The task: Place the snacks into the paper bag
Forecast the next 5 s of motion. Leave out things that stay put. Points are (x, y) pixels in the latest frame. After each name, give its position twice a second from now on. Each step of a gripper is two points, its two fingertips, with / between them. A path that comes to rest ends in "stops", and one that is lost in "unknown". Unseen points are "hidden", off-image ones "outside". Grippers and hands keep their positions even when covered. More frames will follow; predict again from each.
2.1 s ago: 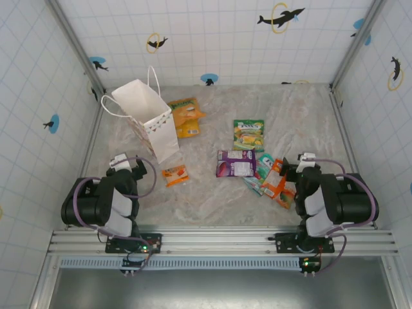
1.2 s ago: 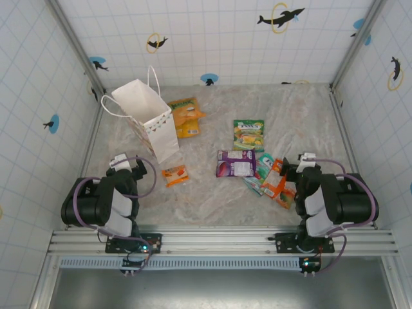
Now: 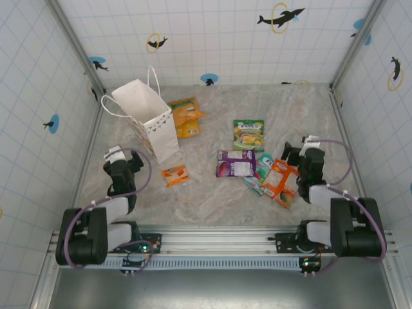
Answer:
small orange snack packet: (175, 175) (175, 175) (175, 175) (175, 175) (175, 175) (175, 172) (176, 150) (169, 125) (156, 107) (151, 90) (143, 92)
robot's left gripper: (112, 158)/(132, 150) (132, 160)/(142, 154) (152, 177)/(158, 171) (158, 181)/(164, 175) (163, 180)/(167, 176) (169, 174)/(169, 174) (170, 153)/(170, 153) (158, 101)/(158, 101) (144, 93)/(144, 93) (147, 93)/(147, 93) (133, 90)/(133, 90)
robot's right gripper: (287, 143)/(309, 147) (263, 136)/(283, 138) (233, 157)/(252, 155) (227, 154)/(245, 152) (228, 156)/(247, 155) (228, 156)/(247, 155) (224, 159)/(243, 156) (218, 153)/(237, 149) stops

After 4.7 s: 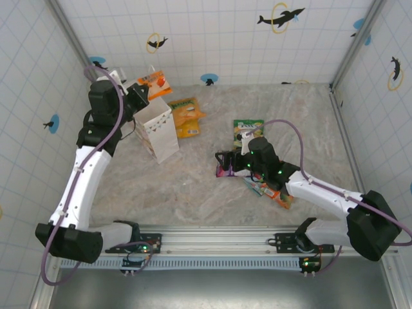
white paper bag: (147, 118) (147, 118) (147, 118) (147, 118) (147, 118) (147, 119) (144, 129) (143, 135) (147, 135) stops
small orange snack packet: (154, 86) (136, 96) hidden hidden hidden hidden hidden hidden hidden hidden hidden
yellow snack packet: (185, 125) (185, 125) (185, 125) (185, 125) (185, 125) (190, 124) (194, 123) stops
robot's left gripper: (147, 87)/(147, 87) (130, 97)/(130, 97) (135, 103)/(144, 97) (148, 105)/(158, 98) (157, 104)/(168, 98) (163, 102)/(163, 102) (151, 117)/(151, 117) (149, 133)/(158, 131) (149, 123)/(162, 118) (144, 119)/(158, 112) (137, 117)/(151, 110)
robot's right gripper: (216, 155)/(236, 150) (214, 153)/(233, 148) (213, 153)/(232, 148) (213, 154)/(232, 148) (216, 150)/(235, 145) (222, 150)/(241, 147) (219, 153)/(238, 149) (213, 159)/(232, 154) (210, 151)/(229, 147) (210, 130)/(222, 135) (202, 110)/(211, 118)

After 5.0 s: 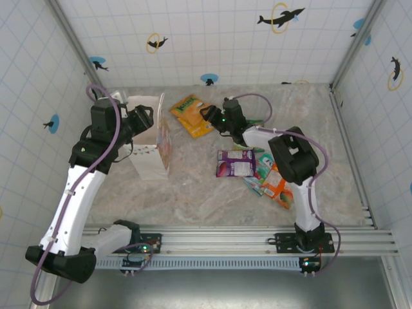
orange chip bag with green label: (192, 109) (192, 109) (188, 108) (199, 109) (209, 114) (216, 133) (218, 158) (219, 167) (218, 166) (214, 154) (205, 89)
yellow snack packet: (197, 123) (197, 123) (194, 120) (201, 127) (204, 129) stops
robot's left gripper: (138, 117)/(151, 110) (138, 118)/(152, 110) (136, 117)/(151, 109) (134, 113)/(149, 105) (141, 106)/(157, 106) (171, 120)/(180, 130) (200, 147)/(204, 165) (207, 155)/(209, 174) (205, 165)/(206, 171) (206, 158)/(206, 158) (195, 103)/(195, 103)
robot's right gripper: (202, 110)/(211, 118) (204, 107)/(211, 116) (202, 101)/(205, 106) (207, 106)/(207, 106) (213, 96)/(213, 96) (221, 124)/(221, 124) (219, 155)/(219, 155) (219, 163)/(219, 163) (221, 160)/(221, 160) (230, 151)/(234, 137) (241, 140)/(250, 132)

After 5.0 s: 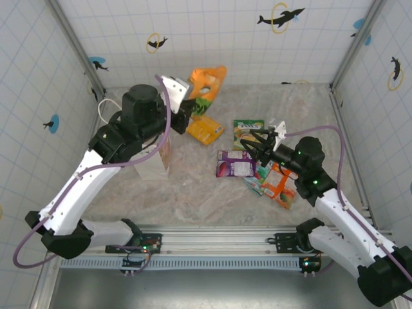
orange chip bag with green label: (205, 89) (142, 52) (143, 88) (145, 118) (147, 117) (147, 118) (149, 120) (153, 127) (154, 131) (154, 131) hidden
robot's left gripper: (194, 102)/(194, 102) (140, 67)/(140, 67) (134, 106)/(134, 106) (144, 119)/(145, 119) (147, 120)/(147, 120) (146, 119)/(146, 119) (150, 127)/(151, 127) (148, 127)/(156, 125) (147, 109)/(159, 106) (170, 127)/(179, 128) (178, 130)/(185, 132)
robot's right gripper: (241, 140)/(249, 132) (240, 142)/(247, 135) (237, 145)/(244, 138) (235, 147)/(242, 141) (235, 147)/(242, 141) (233, 148)/(240, 142) (234, 149)/(241, 143) (235, 149)/(242, 144) (239, 150)/(248, 147) (252, 149)/(262, 150) (248, 160)/(258, 162)

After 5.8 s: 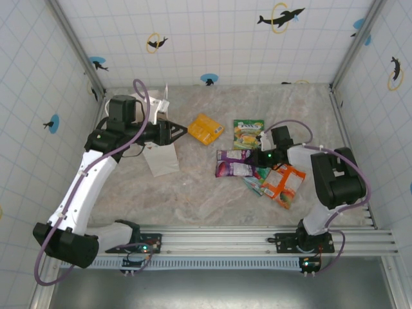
purple snack packet: (235, 164) (238, 156) (229, 157) (222, 158) (219, 159) (207, 145) (181, 112) (154, 79) (145, 83) (148, 111) (151, 134)
robot's left gripper: (180, 128)/(186, 130) (181, 127)/(188, 130) (202, 139)/(209, 149) (211, 146)/(216, 160) (215, 159)/(217, 164) (212, 145)/(215, 148) (195, 82)/(200, 84) (143, 73)/(148, 72) (140, 103)/(145, 102) (148, 115)/(153, 114) (147, 115)/(160, 111)
robot's right gripper: (244, 162)/(246, 162) (245, 151)/(245, 151) (237, 153)/(237, 153) (231, 158)/(231, 158) (230, 156)/(230, 156) (237, 146)/(243, 134) (239, 140)/(247, 132) (235, 145)/(243, 137) (232, 149)/(239, 141) (233, 152)/(241, 145) (234, 151)/(241, 144)

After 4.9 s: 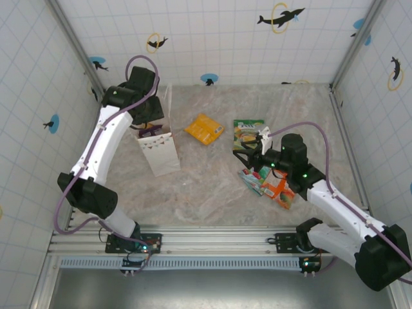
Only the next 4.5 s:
orange Fox's candy packet: (283, 183) (283, 183) (283, 183) (282, 183) (282, 182) (282, 181) (276, 174) (262, 160) (243, 146) (230, 142)
robot's left gripper: (146, 117)/(159, 113) (152, 105)/(165, 101) (171, 117)/(181, 117) (190, 133)/(199, 136) (193, 136)/(202, 140) (192, 136)/(201, 140) (193, 135)/(202, 139) (197, 133)/(206, 135) (204, 132)/(211, 134) (210, 135)/(217, 138)
robot's right gripper: (233, 152)/(241, 144) (235, 153)/(243, 147) (248, 154)/(258, 151) (281, 160)/(291, 165) (288, 184)/(296, 191) (289, 183)/(290, 184) (284, 179)/(285, 179) (269, 161)/(270, 162) (254, 142)/(254, 142) (234, 144)/(234, 144)

